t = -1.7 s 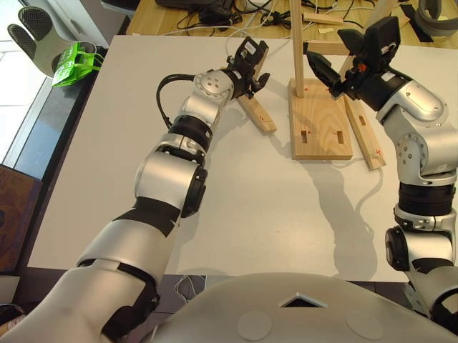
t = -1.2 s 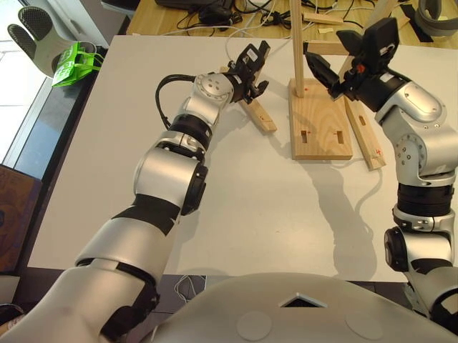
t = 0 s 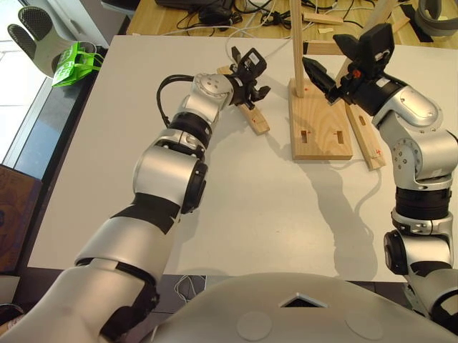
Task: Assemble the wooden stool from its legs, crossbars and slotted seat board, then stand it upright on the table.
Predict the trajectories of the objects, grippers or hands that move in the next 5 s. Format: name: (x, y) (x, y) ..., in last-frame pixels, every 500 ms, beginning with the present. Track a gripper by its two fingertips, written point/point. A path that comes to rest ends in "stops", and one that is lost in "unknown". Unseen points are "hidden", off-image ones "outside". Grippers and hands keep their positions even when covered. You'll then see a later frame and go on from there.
wooden leg marked 3 with crossbar: (243, 93) (243, 93) (243, 92) (245, 93) (245, 93) (245, 74) (250, 29) (273, 19) (297, 27) (309, 34) (310, 34)
left gripper: (235, 47)/(269, 88) (233, 48)/(267, 82) (231, 49)/(264, 76) (234, 54)/(261, 72) (237, 60)/(255, 70) (234, 47)/(250, 53) (230, 13)/(248, 15) (255, 0)/(276, 0) (282, 0)/(307, 0) (296, 0)/(325, 3) (296, 0)/(341, 11)
right gripper: (303, 58)/(333, 36) (302, 60)/(333, 37) (301, 61)/(332, 38) (300, 62)/(331, 39) (303, 58)/(334, 36) (315, 53)/(342, 36) (334, 54)/(345, 46) (329, 47)/(342, 39) (306, 59)/(323, 43) (296, 62)/(313, 49) (297, 57)/(310, 49)

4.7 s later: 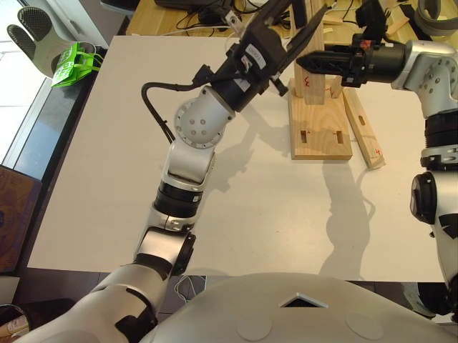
wooden leg marked 3 with crossbar: (311, 37) (309, 32) (341, 14) (342, 36) (339, 46) (330, 52) (321, 56) (311, 61) (303, 55) (290, 40) (286, 36)
left gripper: (298, 0)/(328, 4) (294, 0)/(350, 15) (242, 11)/(277, 44) (232, 3)/(253, 10) (243, 0)/(259, 0) (267, 0)/(276, 0) (278, 0)/(287, 0) (282, 0)/(294, 0) (271, 0)/(289, 0) (254, 0)/(274, 0) (248, 0)/(268, 0)
right gripper: (296, 61)/(311, 51) (297, 55)/(310, 47) (326, 13)/(337, 8) (322, 59)/(332, 53) (316, 80)/(326, 73) (309, 91)/(320, 83) (303, 97)/(315, 88) (298, 102)/(309, 93) (306, 115)/(314, 103) (331, 150)/(331, 129) (339, 157)/(338, 139)

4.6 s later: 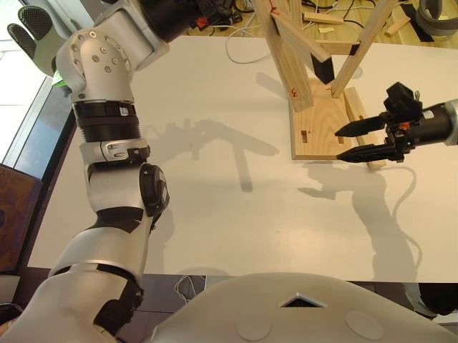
wooden leg marked 3 with crossbar: (288, 37) (285, 36) (283, 35) (282, 42) (282, 60) (282, 79) (282, 81) (285, 83) (290, 83) (294, 79) (293, 77)
wooden leg marked 4: (364, 127) (359, 120) (354, 113) stops
left gripper: (250, 0)/(270, 0) (247, 0)/(267, 0) (244, 0)/(264, 0) (244, 6)/(263, 6) (248, 21)/(267, 22) (251, 36)/(271, 38) (251, 38)/(271, 40) (254, 40)/(274, 42) (263, 38)/(282, 40) (273, 33)/(291, 35) (274, 32)/(291, 33)
right gripper: (336, 157)/(334, 134) (340, 156)/(339, 140) (344, 156)/(344, 147) (349, 147)/(350, 143) (356, 127)/(358, 123) (364, 108)/(366, 104) (368, 111)/(370, 107) (366, 113)/(367, 109) (362, 117)/(364, 114) (359, 119)/(361, 115) (356, 121)/(358, 118)

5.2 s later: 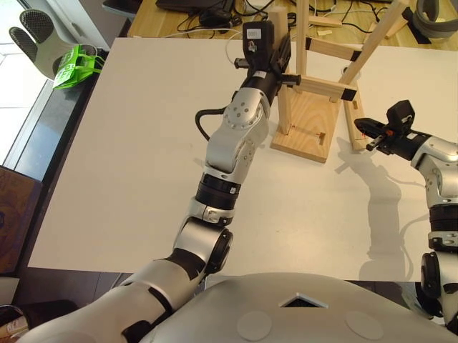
wooden leg marked 3 with crossbar: (292, 77) (282, 72) (280, 74) (280, 76) (285, 79) stops
wooden leg marked 4: (354, 111) (354, 111) (354, 111) (354, 111) (355, 111) (355, 111) (355, 112) (356, 113) (356, 113) (370, 112) (394, 99)
slotted seat board with two legs: (321, 88) (311, 77) (310, 76) (310, 76) (312, 77) stops
left gripper: (272, 33)/(289, 34) (260, 34)/(278, 35) (255, 36)/(278, 35) (250, 24)/(280, 29) (255, 21)/(288, 31) (245, 9)/(282, 14) (235, 0)/(276, 0) (236, 0)/(276, 0) (236, 0)/(276, 0) (248, 0)/(287, 0) (248, 0)/(289, 0)
right gripper: (354, 122)/(356, 119) (354, 124)/(356, 121) (354, 125)/(356, 122) (356, 126)/(357, 123) (357, 124)/(359, 120) (369, 119)/(370, 115) (372, 121)/(373, 119) (364, 128)/(367, 129) (356, 135)/(361, 140) (372, 142)/(376, 146) (393, 129)/(397, 136)

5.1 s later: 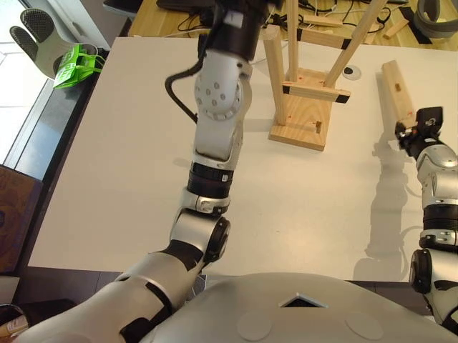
wooden leg marked 4: (399, 96) (438, 18) hidden hidden hidden hidden (260, 11) (268, 13) (278, 18) (256, 6) (371, 4)
left gripper: (247, 0)/(288, 0) outside outside outside outside outside (283, 2)/(293, 12) (284, 21)/(294, 31) (292, 35)/(301, 45) (268, 0)/(283, 0) (215, 0)/(241, 14)
right gripper: (397, 126)/(401, 134) (429, 18)/(439, 14) outside (358, 0)/(373, 0) (344, 0)/(360, 0) (341, 0)/(369, 0) outside outside outside outside outside

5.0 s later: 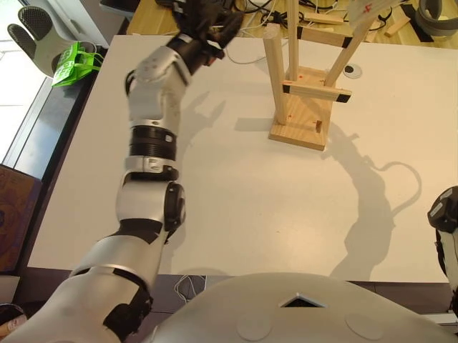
wooden leg marked 3 with crossbar: (286, 81) (326, 98) (335, 100) (333, 101) (335, 101) (339, 101) (339, 100) (338, 100) (335, 99) (331, 97) (327, 98)
wooden leg marked 4: (371, 4) (438, 44) (437, 79) (410, 106) (404, 97) (399, 86) (393, 81) (389, 80) (386, 78) (382, 76) (376, 74)
slotted seat board with two legs: (313, 77) (321, 82) (323, 83) (323, 83) (322, 83) (321, 84) (319, 84) (317, 84) (316, 83) (314, 82) (308, 82)
left gripper: (215, 0)/(241, 14) (297, 74)/(312, 92) (318, 93)/(332, 114) (306, 91)/(322, 109) (306, 87)/(323, 104) (307, 86)/(324, 102) (309, 84)/(326, 99) stops
right gripper: outside outside outside (446, 80)/(451, 87) (431, 68)/(437, 74) (415, 58)/(422, 63) (400, 56)/(407, 59) (394, 56)/(401, 58) (389, 55)/(397, 57) (384, 53)/(392, 55) (377, 52)/(385, 54)

